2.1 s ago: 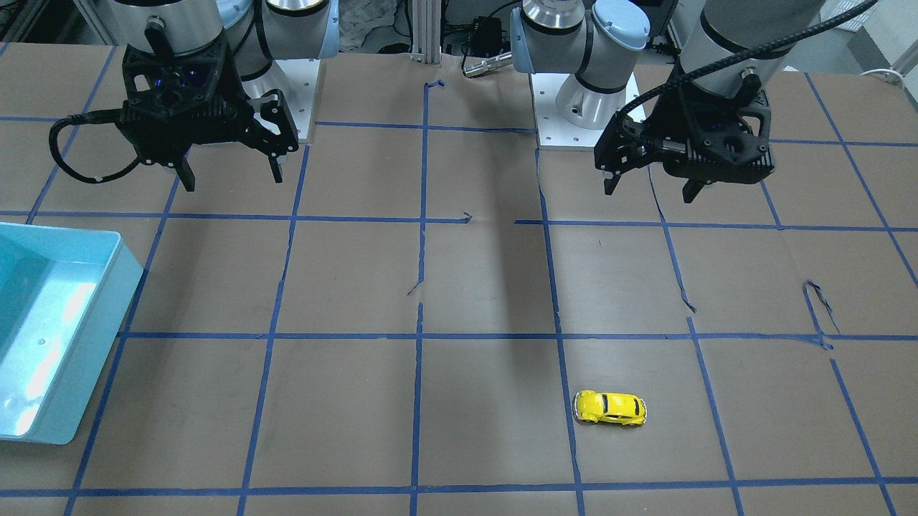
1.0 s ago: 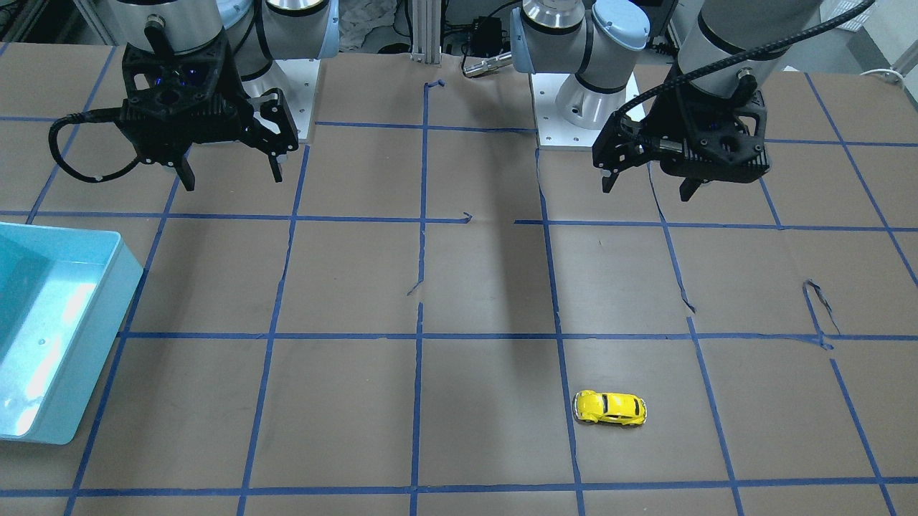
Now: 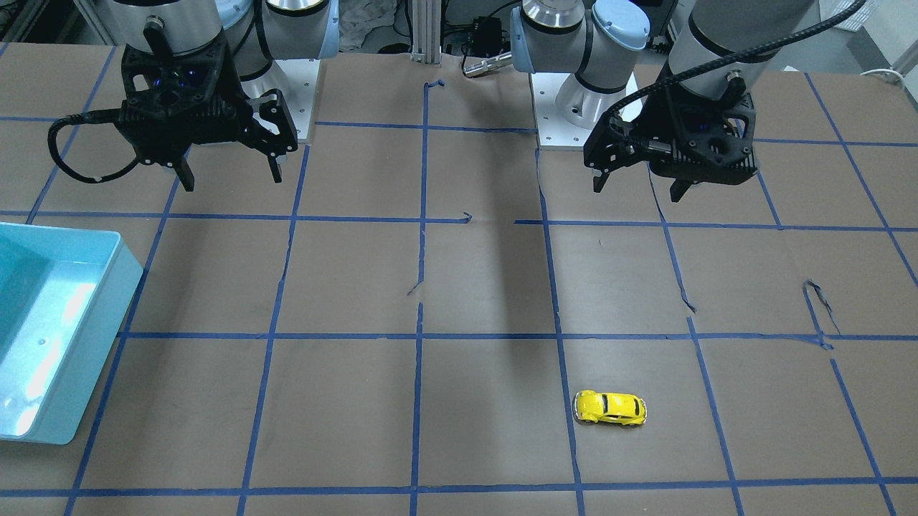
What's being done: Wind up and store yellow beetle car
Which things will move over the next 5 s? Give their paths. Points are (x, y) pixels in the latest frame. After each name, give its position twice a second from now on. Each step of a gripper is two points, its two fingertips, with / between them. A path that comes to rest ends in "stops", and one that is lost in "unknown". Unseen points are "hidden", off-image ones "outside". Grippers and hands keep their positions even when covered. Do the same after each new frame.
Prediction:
yellow beetle toy car: (610, 409) (610, 409) (610, 409) (610, 409) (610, 409) (610, 409) (610, 409) (610, 409) (610, 409) (610, 409) (590, 404)
robot's left gripper: (668, 196)/(598, 188) (669, 195)/(599, 187) (676, 204)/(606, 196) (676, 233)/(613, 246) (658, 260)/(618, 296) (637, 306)/(623, 356) (633, 352)/(628, 405) (615, 375)/(618, 428) (612, 378)/(614, 430) (610, 387)/(613, 427) (611, 397)/(612, 423)

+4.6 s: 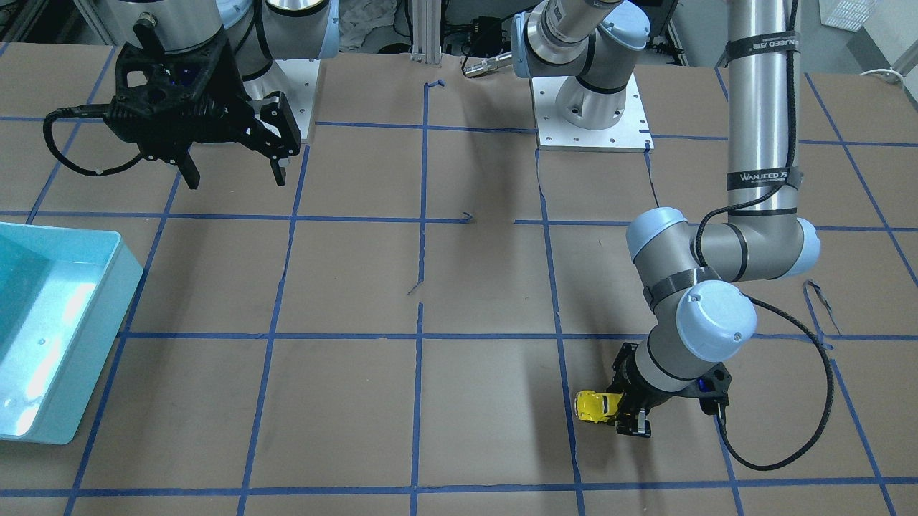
yellow beetle toy car: (610, 409) (586, 403) (563, 398) (556, 398) (560, 400) (573, 404) (585, 409) (599, 409) (617, 410) (636, 409) (653, 408)
robot's left gripper: (610, 390)/(613, 426) (610, 397)/(612, 423) (563, 388)/(566, 414) (554, 384)/(559, 410) (556, 387)/(561, 412) (567, 391)/(571, 417) (585, 395)/(589, 421) (603, 397)/(608, 422) (618, 398)/(623, 423) (634, 398)/(639, 423) (652, 397)/(657, 422)

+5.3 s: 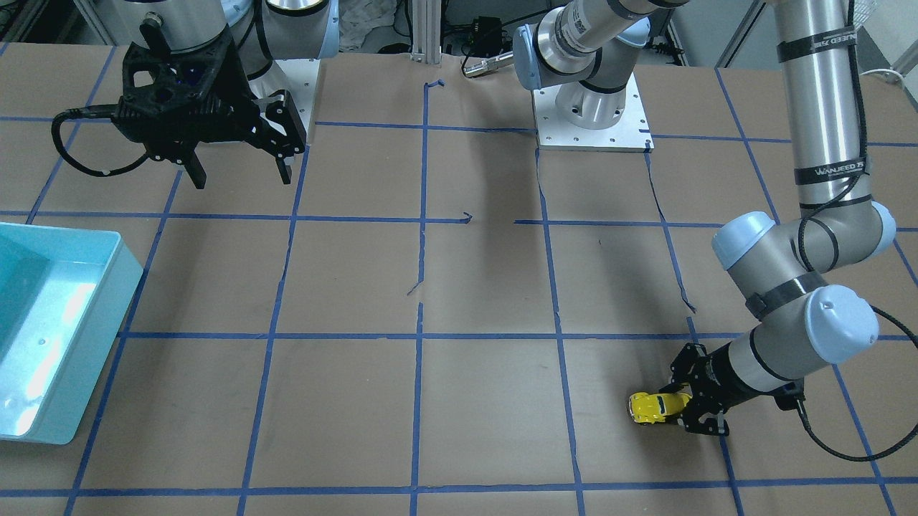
yellow beetle toy car: (663, 407) (614, 411) (485, 418) (364, 426) (246, 435) (129, 443) (112, 444) stops
robot's left gripper: (660, 396)/(666, 421) (673, 387)/(683, 424) (686, 362)/(693, 417) (730, 335)/(708, 379) (755, 301)/(712, 331) (766, 257)/(709, 280) (705, 212)/(636, 223) (653, 188)/(583, 186) (648, 183)/(579, 179) (666, 187)/(598, 185) (680, 195)/(614, 192)
robot's right gripper: (282, 179)/(203, 183) (282, 178)/(204, 183) (282, 178)/(204, 183) (282, 178)/(203, 183) (283, 178)/(204, 183) (277, 183)/(198, 189) (250, 212)/(174, 236) (186, 293)/(119, 339) (138, 368)/(96, 428) (118, 408)/(94, 471) (121, 415)/(101, 473)

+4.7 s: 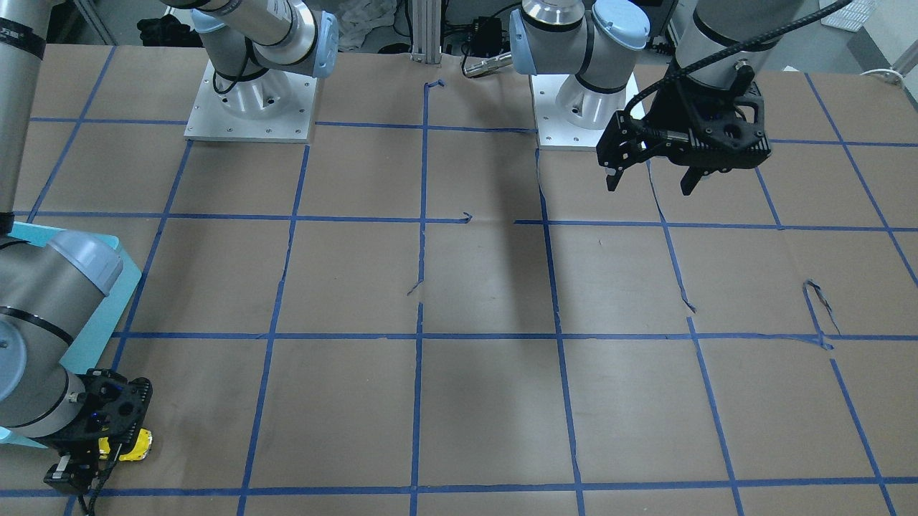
yellow beetle toy car: (112, 444) (112, 444) (112, 444) (82, 411) (43, 372) (8, 351) (9, 345) (17, 341) (24, 337) stops
robot's right gripper: (120, 414)/(97, 476) (120, 419)/(103, 470) (114, 429)/(104, 458) (96, 393)/(85, 424) (26, 352)/(12, 383) outside (19, 326)/(10, 351) (14, 316)/outside outside (16, 188)/outside (124, 182)/(43, 212)

